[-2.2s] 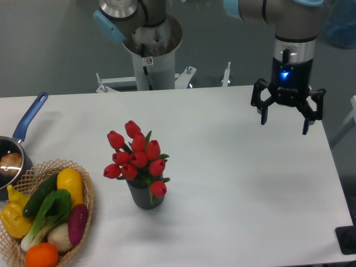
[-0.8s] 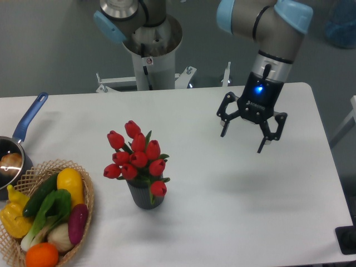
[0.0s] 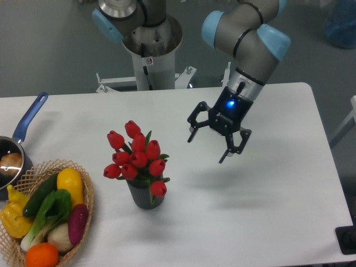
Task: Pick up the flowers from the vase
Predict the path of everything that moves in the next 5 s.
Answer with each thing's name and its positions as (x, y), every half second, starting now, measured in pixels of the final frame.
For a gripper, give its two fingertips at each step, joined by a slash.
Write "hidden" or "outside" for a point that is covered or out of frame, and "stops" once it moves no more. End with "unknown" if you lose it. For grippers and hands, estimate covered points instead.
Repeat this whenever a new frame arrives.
gripper: (219, 161)/(191, 143) (198, 163)/(171, 142) (180, 166)/(155, 143) (173, 168)/(150, 144) (168, 170)/(146, 146) (160, 172)/(139, 147) (151, 176)/(131, 149) (148, 177)/(128, 151) (150, 178)/(130, 151) (149, 179)/(129, 152) (147, 177)/(131, 157)

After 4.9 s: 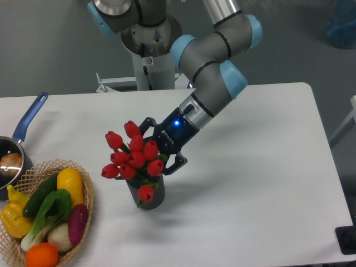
red tulip bouquet: (136, 163) (137, 164) (138, 163) (139, 158) (140, 151) (145, 145) (149, 139) (154, 134) (166, 127) (177, 122) (191, 118)
gripper: (147, 177)/(131, 156) (145, 175)/(134, 161) (146, 174)/(136, 160) (144, 171)/(133, 157) (148, 164)/(136, 150) (148, 158)/(135, 144) (153, 155)/(139, 140) (154, 152)/(139, 137) (165, 147)/(148, 131) (171, 141)/(154, 124) (180, 140)/(162, 123)

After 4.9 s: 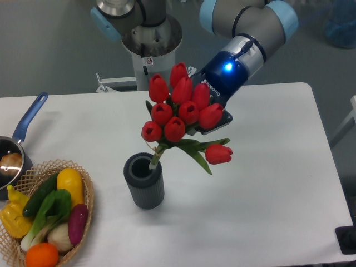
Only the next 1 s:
red tulip bouquet: (184, 118) (217, 121) (262, 137)
gripper: (177, 139)/(159, 123) (212, 142)/(193, 128) (258, 151)/(237, 142)

